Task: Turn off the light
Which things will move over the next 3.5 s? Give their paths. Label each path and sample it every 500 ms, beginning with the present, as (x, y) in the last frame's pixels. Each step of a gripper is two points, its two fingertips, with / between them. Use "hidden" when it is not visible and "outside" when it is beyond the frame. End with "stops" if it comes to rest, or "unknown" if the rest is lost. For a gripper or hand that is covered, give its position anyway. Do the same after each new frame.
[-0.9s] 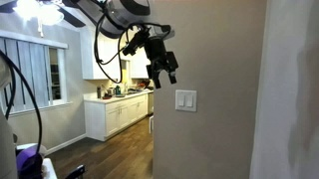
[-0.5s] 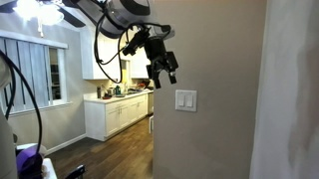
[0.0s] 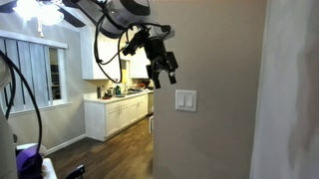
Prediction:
black robot gripper: (159, 88)/(173, 83) (166, 92)/(181, 88) (178, 97)/(190, 96) (187, 102)/(193, 102) (186, 102)/(187, 102) (185, 104)/(187, 104) (186, 105)/(187, 105) (186, 106)/(188, 106)

